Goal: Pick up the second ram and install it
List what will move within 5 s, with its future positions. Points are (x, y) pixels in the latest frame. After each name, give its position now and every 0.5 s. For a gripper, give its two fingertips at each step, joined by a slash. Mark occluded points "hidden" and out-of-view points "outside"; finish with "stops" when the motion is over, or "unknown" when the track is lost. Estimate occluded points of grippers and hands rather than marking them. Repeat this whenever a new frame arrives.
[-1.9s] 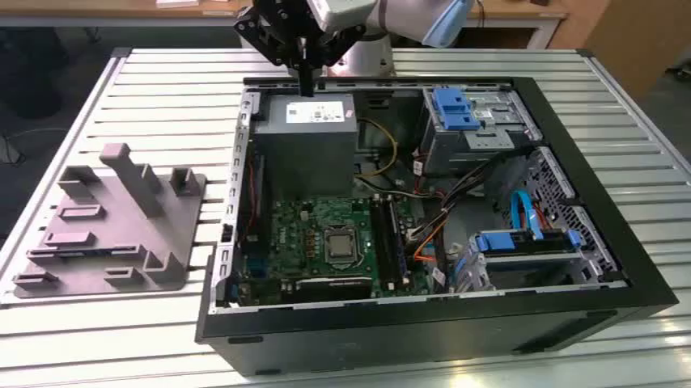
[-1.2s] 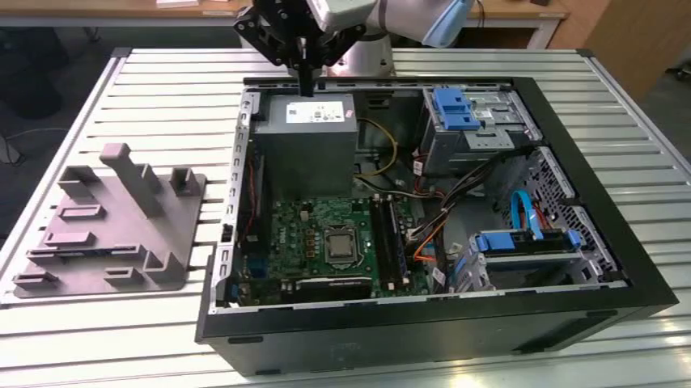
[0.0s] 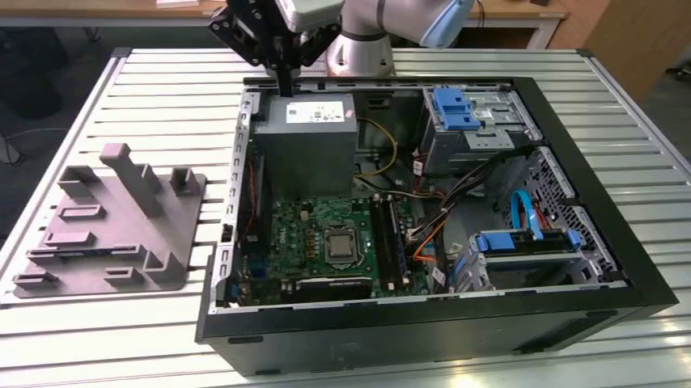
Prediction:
gripper: (288, 100)/(288, 100) (282, 100)/(282, 100) (278, 101)/(278, 101) (272, 101)/(272, 101) (264, 101)/(264, 101) (257, 101)/(256, 101) (245, 102)/(245, 102) (233, 102)/(233, 102) (223, 103)/(222, 103) (213, 103)/(213, 103) (204, 103)/(204, 103)

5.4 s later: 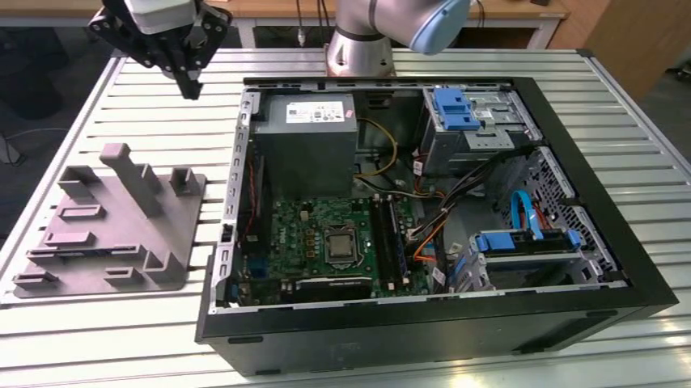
gripper: (195, 104)/(195, 104) (185, 104)/(185, 104) (175, 105)/(175, 105) (167, 105)/(167, 105) (158, 105)/(158, 105) (150, 106)/(150, 106) (139, 106)/(138, 106) (127, 107)/(127, 107) (117, 107)/(117, 107) (109, 108)/(109, 108) (102, 108)/(102, 108)

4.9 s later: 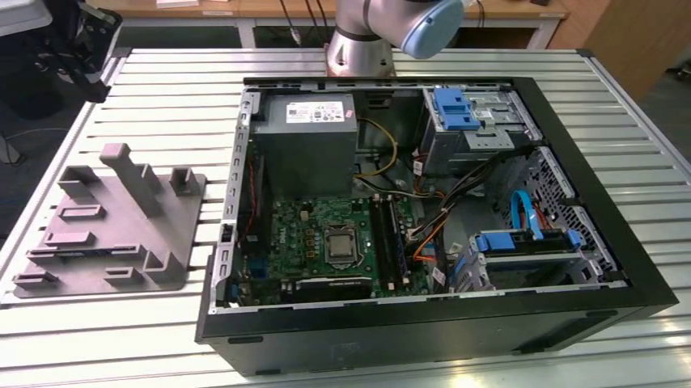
gripper: (103, 108)/(103, 108) (96, 108)/(96, 108) (89, 109)/(89, 109) (82, 110)/(82, 110) (75, 110)/(75, 110) (69, 111)/(69, 111) (63, 111)/(63, 111) (56, 112)/(56, 112) (50, 112)/(49, 112) (43, 113)/(43, 113) (37, 114)/(36, 114)

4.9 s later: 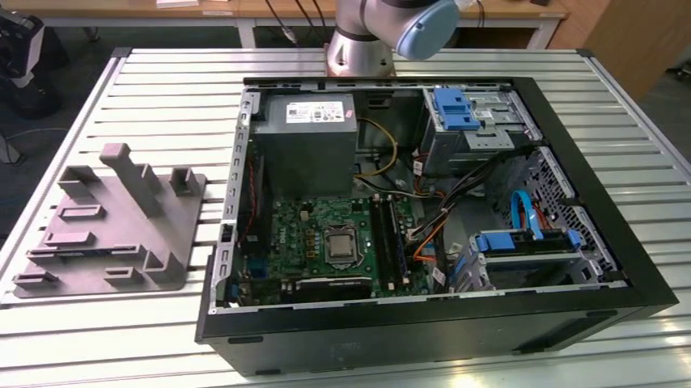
gripper: (38, 114)/(38, 114) (34, 114)/(34, 114) (34, 114)/(34, 114) (30, 127)/(30, 127) (27, 147)/(27, 147) (24, 167)/(24, 167) (24, 184)/(24, 184) (25, 198)/(25, 198) (27, 209)/(27, 209) (30, 218)/(30, 218) (33, 225)/(33, 225)

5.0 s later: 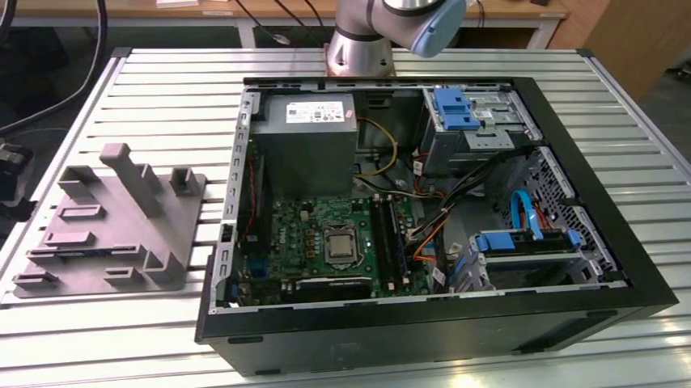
gripper: (33, 225)/(33, 225) (37, 231)/(37, 231) (41, 236)/(41, 236) (47, 241)/(47, 241) (53, 246)/(53, 246) (58, 249)/(58, 249) (62, 252)/(62, 252) (67, 255)/(67, 255) (71, 257)/(71, 257) (75, 260)/(75, 260) (79, 262)/(78, 262)

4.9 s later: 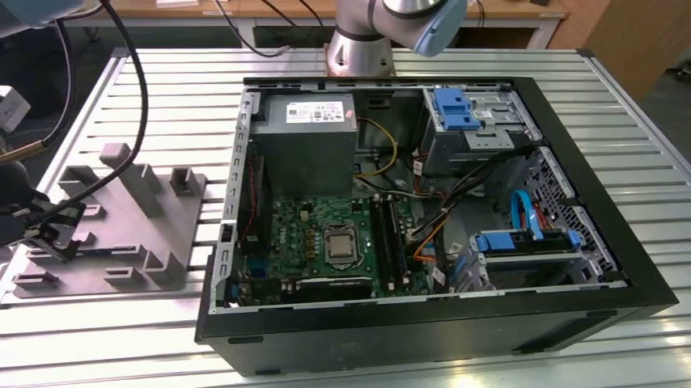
gripper: (78, 261)/(78, 261) (82, 263)/(82, 263) (87, 266)/(87, 266) (93, 265)/(93, 265) (98, 258)/(97, 258) (98, 256)/(98, 256) stops

